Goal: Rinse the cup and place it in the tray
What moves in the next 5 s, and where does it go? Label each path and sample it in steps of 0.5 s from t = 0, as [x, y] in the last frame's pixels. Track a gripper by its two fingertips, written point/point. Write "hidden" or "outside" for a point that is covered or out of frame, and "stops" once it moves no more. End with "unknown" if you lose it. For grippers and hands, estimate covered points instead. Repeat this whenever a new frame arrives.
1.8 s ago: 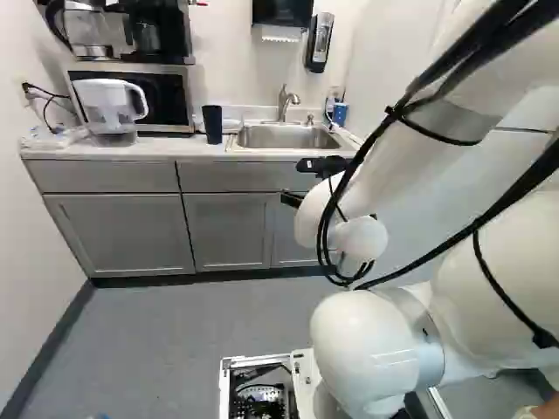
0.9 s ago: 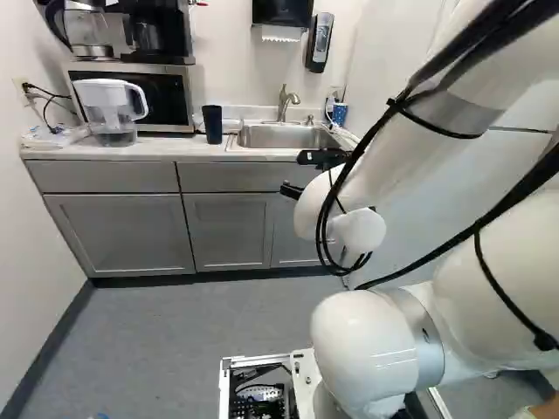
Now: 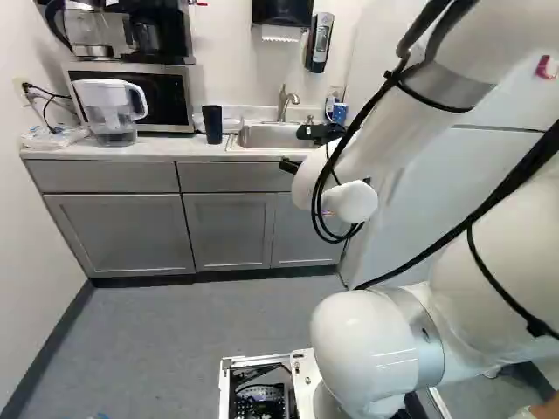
black robot gripper: [284, 160]/[335, 161] [284, 150]/[335, 151] [284, 141]/[335, 142] [284, 132]/[335, 133] [284, 124]/[335, 125] [284, 117]/[335, 118] [284, 108]/[335, 108] [284, 96]/[335, 97] [284, 86]/[335, 86] [284, 78]/[335, 79] [284, 73]/[335, 74]

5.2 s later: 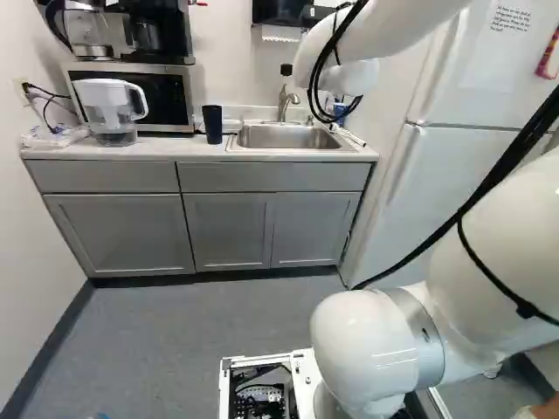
dark blue cup: [212, 124] [212, 124] [212, 124] [211, 125] [208, 127] [203, 130] [204, 132] [214, 135] [209, 139] [206, 144] [203, 149]
metal faucet handle: [283, 91] [283, 91] [283, 91] [283, 91] [283, 92] [282, 93] [289, 93] [303, 93] [304, 95] [307, 96] [308, 98]

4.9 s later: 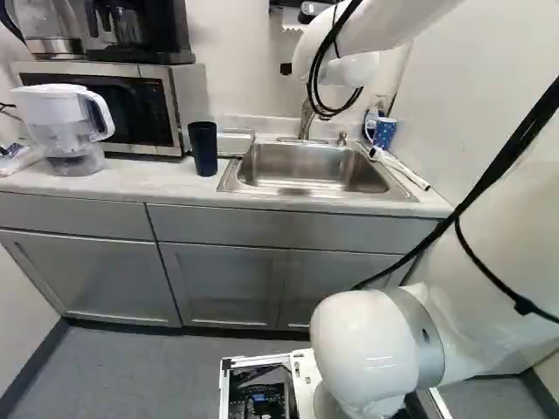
black robot gripper: [284, 70]/[335, 71] [284, 70]/[335, 71] [283, 73]/[333, 74] [282, 80]/[330, 81] [281, 86]/[327, 87] [279, 92]/[323, 92] [279, 94]/[320, 94] [278, 94]/[318, 93] [277, 92]/[316, 92] [277, 89]/[315, 89] [280, 89]/[320, 89]

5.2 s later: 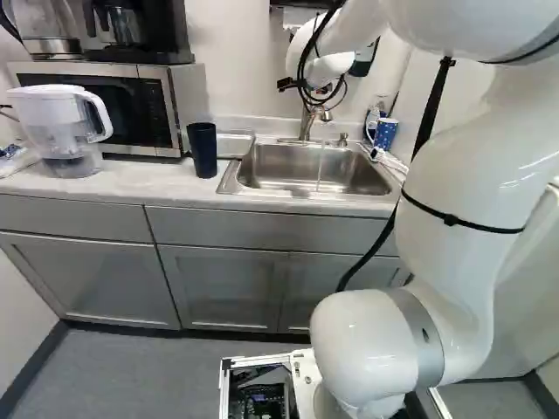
black robot gripper: [281, 90]/[322, 90] [289, 92]/[332, 92] [297, 97]/[342, 98] [304, 113]/[349, 115] [307, 132]/[351, 134] [307, 148]/[351, 149] [295, 148]/[338, 149] [279, 148]/[323, 147] [263, 147]/[307, 146] [247, 148]/[291, 145] [231, 150]/[275, 144]

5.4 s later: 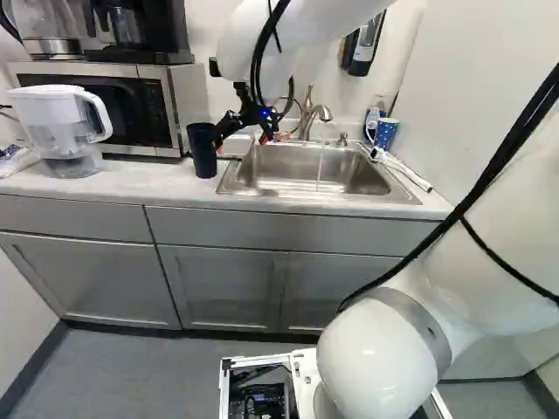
black robot gripper: [218, 151]/[262, 143] [201, 154]/[246, 144] [192, 157]/[236, 146] [188, 159]/[232, 148] [183, 159]/[229, 150] [179, 160]/[225, 153] [178, 160]/[225, 154] [180, 159]/[227, 154] [182, 158]/[228, 154] [184, 157]/[229, 154] [186, 155]/[230, 153]

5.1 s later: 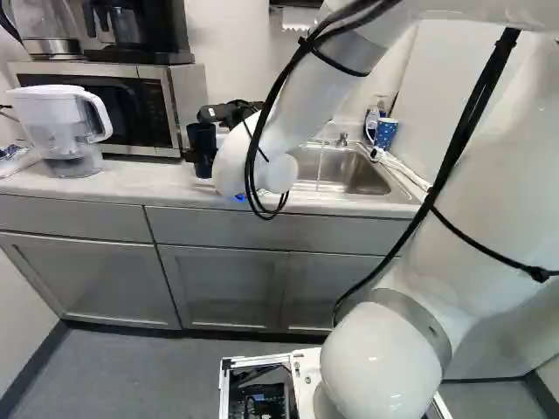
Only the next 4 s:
dark blue cup: [203, 150] [205, 150] [207, 149] [208, 147] [214, 139] [227, 131] [243, 126] [259, 125] [274, 127]
black robot gripper: [186, 155]/[231, 153] [189, 153]/[227, 152] [191, 152]/[224, 151] [192, 149]/[223, 148] [199, 141]/[229, 141] [213, 133]/[242, 133] [229, 127]/[258, 127] [245, 125]/[273, 126] [260, 126]/[288, 127]

